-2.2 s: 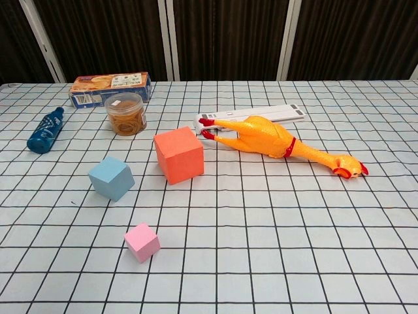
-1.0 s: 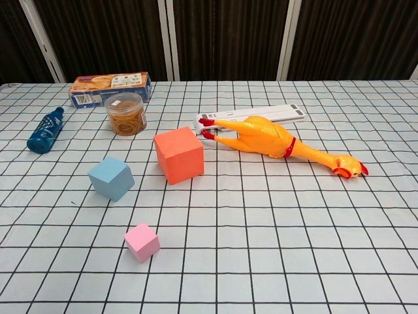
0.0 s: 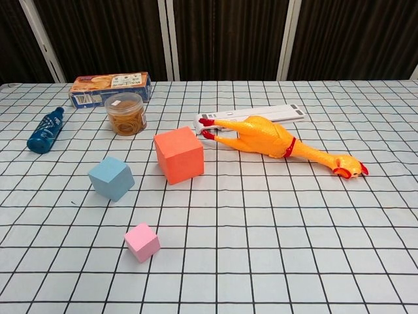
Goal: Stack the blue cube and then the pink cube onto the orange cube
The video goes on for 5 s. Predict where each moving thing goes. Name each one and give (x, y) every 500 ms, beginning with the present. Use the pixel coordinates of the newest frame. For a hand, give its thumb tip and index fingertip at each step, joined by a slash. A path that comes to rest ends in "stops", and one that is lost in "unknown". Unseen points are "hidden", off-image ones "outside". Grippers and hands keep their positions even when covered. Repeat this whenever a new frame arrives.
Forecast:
blue cube: (112, 179) (112, 179) (112, 179) (112, 179) (112, 179) (112, 179) (111, 179) (108, 180) (105, 179) (112, 151) (137, 111)
silver robot hand: outside outside (49, 176)/(93, 133) (85, 185)/(118, 149) (88, 178)/(121, 139) (89, 190)/(122, 152) (95, 195)/(124, 162) (98, 196)/(121, 166) (94, 193)/(115, 165) (101, 165)/(123, 136) (125, 124)/(151, 97)

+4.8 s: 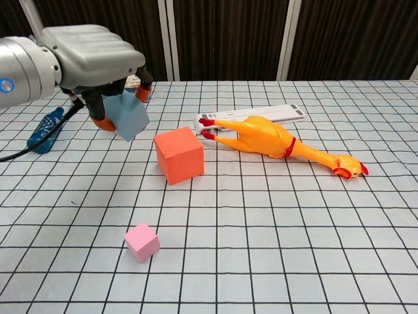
blue cube: (126, 115) (160, 103) (179, 119) (162, 105) (127, 105) (157, 108) (157, 113) (166, 120) (167, 116) (172, 124) (166, 113)
silver robot hand: (114, 129)/(139, 101) (148, 114)/(175, 88) (168, 130)/(192, 103) (153, 118)/(172, 87) (127, 120)/(133, 84) (159, 122)/(156, 87) (161, 128)/(150, 92) (172, 129)/(157, 97) (173, 125)/(158, 93) (178, 131)/(165, 100) (170, 122)/(161, 91)

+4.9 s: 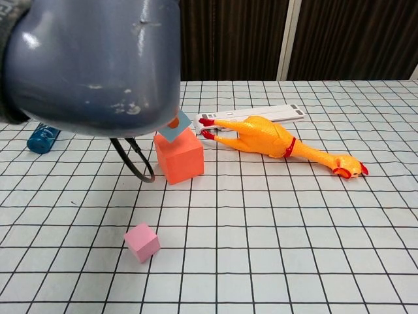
blue cube: (169, 118) (151, 94) (170, 95) (146, 108) (150, 102) (160, 115) (152, 112) (150, 113) (160, 113) (169, 112) (171, 117)
silver robot hand: (175, 126)/(163, 96) (152, 109)/(154, 73) (163, 108)/(182, 76) (136, 120)/(157, 91) (139, 113)/(164, 88) (150, 125)/(173, 100) (145, 124)/(161, 94) (146, 125)/(158, 95) (152, 125)/(171, 96) (158, 122)/(183, 99) (158, 126)/(185, 104)

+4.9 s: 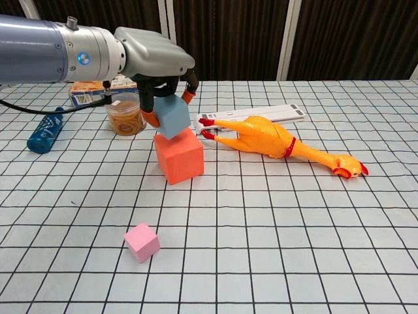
blue cube: (170, 116) (172, 120) (187, 118) (189, 120) (186, 122) (184, 124) (180, 128) (174, 130) (176, 128) stops
silver robot hand: (157, 126)/(184, 103) (159, 129)/(186, 108) (174, 126)/(202, 107) (175, 127)/(205, 109) (172, 129)/(203, 111) (171, 131)/(201, 113) (166, 135)/(197, 117) (161, 137)/(191, 120) (163, 135)/(193, 117) stops

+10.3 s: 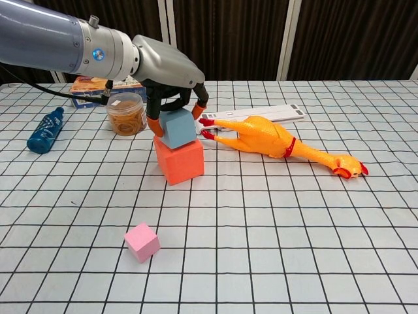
silver robot hand: (161, 135)/(193, 118) (162, 128)/(199, 110) (151, 124)/(197, 104) (150, 93)/(198, 65) (127, 103)/(168, 80) (137, 146)/(185, 125) (129, 186)/(180, 164) (108, 210)/(155, 190) (105, 232)/(147, 210) (108, 241)/(149, 219) (110, 247)/(150, 225)

